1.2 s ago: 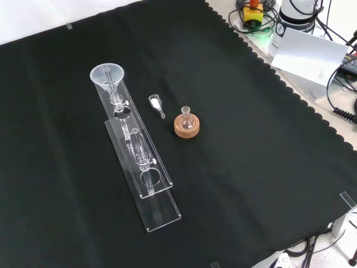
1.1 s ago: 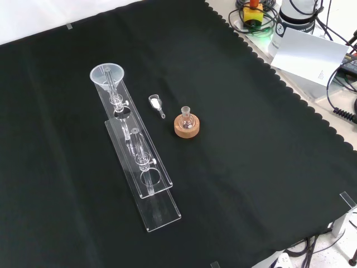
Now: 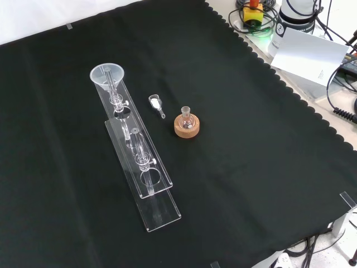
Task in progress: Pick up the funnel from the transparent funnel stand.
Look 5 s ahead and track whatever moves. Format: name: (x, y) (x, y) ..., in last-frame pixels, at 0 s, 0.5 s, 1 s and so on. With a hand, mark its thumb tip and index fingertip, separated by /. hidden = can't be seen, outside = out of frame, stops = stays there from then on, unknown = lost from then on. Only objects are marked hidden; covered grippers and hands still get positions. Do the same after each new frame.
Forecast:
five-fingered robot hand: outside outside outside (138, 17)/(88, 10) (136, 40)/(85, 37) (135, 52)/(82, 51) (133, 62)/(79, 62) (133, 68)/(77, 68) (133, 72)/(77, 73) (134, 76)/(77, 77) (135, 78)/(79, 80)

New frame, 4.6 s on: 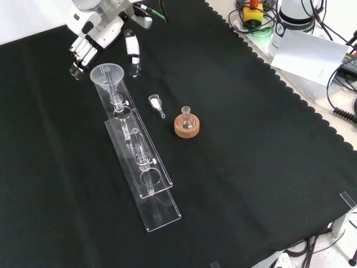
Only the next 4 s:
translucent plastic funnel: (108, 78) (108, 78) (108, 78) (108, 78) (108, 78) (108, 77) (108, 71) (107, 62) (107, 55)
five-fingered robot hand: (134, 76)/(78, 78) (136, 78)/(79, 81) (136, 81)/(81, 84) (133, 81)/(82, 85) (131, 81)/(83, 86) (128, 80)/(84, 84) (126, 75)/(83, 77) (125, 66)/(82, 67) (124, 59)/(80, 59)

